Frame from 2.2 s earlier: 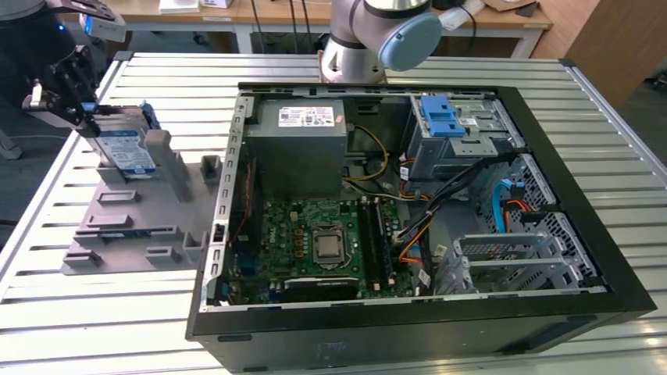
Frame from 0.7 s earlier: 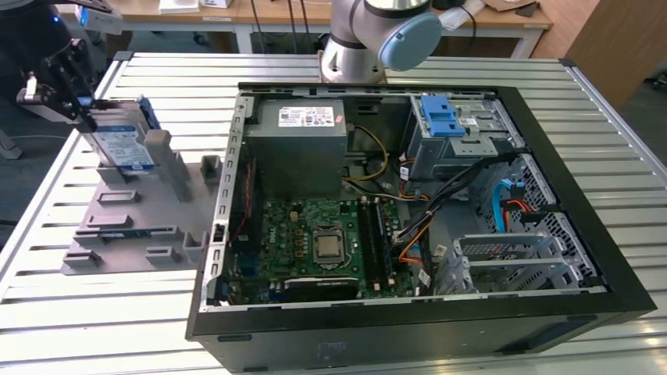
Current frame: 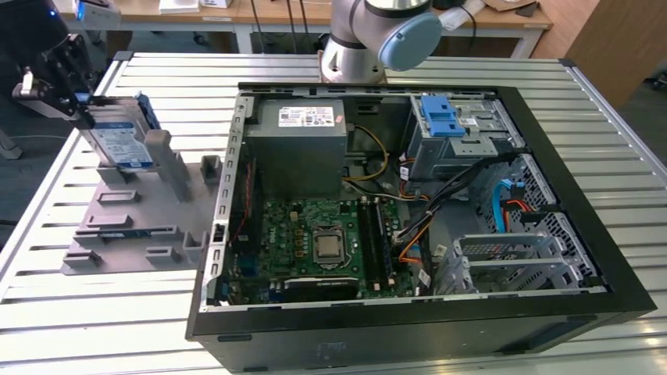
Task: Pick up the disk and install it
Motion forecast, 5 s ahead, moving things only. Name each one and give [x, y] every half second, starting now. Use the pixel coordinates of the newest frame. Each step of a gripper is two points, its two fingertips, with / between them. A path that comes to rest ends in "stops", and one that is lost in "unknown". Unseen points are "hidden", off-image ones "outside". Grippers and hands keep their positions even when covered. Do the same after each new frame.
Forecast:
hard disk in blue caddy: [125, 136] [124, 135] [124, 134] [123, 132] [122, 131] [121, 129] [121, 129] [120, 128] [120, 127] stops
gripper: [95, 118]/[88, 131] [94, 117]/[87, 130] [93, 116]/[86, 129] [92, 114]/[85, 127] [91, 112]/[84, 125] [89, 110]/[83, 123] [89, 109]/[82, 122] [88, 109]/[81, 122] [88, 108]/[81, 121] stops

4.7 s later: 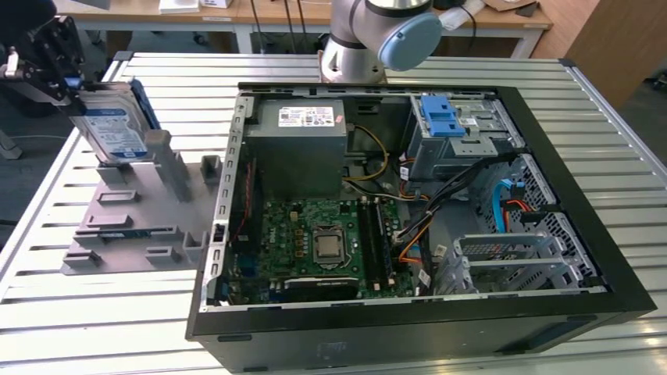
gripper: [86, 105]/[79, 118] [84, 103]/[77, 116] [83, 101]/[76, 114] [83, 100]/[75, 113] [82, 99]/[75, 112] [81, 98]/[74, 111] stops

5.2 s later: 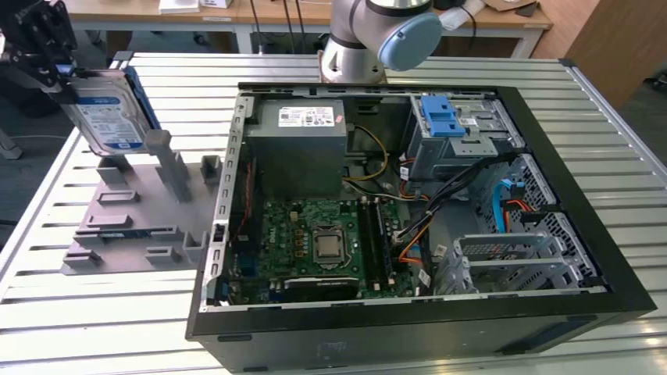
hard disk in blue caddy: [112, 114] [111, 112] [110, 110] [110, 109] [110, 109] [109, 108] [108, 106] [107, 104] stops
gripper: [79, 94]/[71, 107] [78, 92]/[70, 105] [76, 91]/[69, 103] [76, 90]/[68, 103] [75, 88]/[67, 101] [74, 87]/[67, 100] [73, 86]/[66, 99] [72, 83]/[64, 96] stops

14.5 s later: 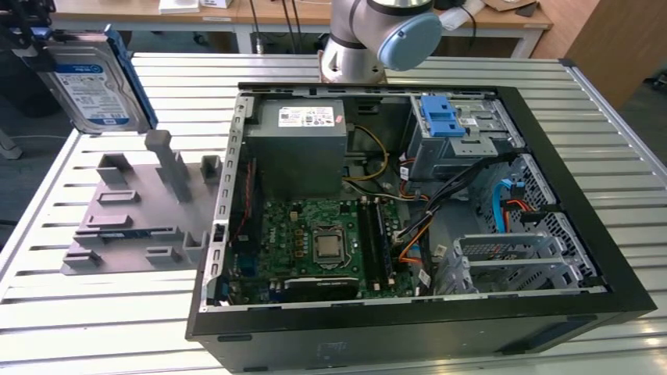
hard disk in blue caddy: [96, 84] [95, 84] [95, 83] [95, 82] [95, 81] [94, 81] [94, 80] [92, 77] [91, 74] [89, 72] [88, 69]
gripper: [58, 62]/[49, 75] [58, 61]/[49, 74] [57, 61]/[48, 74] [56, 60]/[47, 72] [56, 59]/[47, 72] [56, 58]/[46, 71] [55, 57]/[46, 70] [53, 55]/[44, 67] [50, 50]/[41, 63] [48, 47]/[39, 60] [47, 45]/[37, 58]

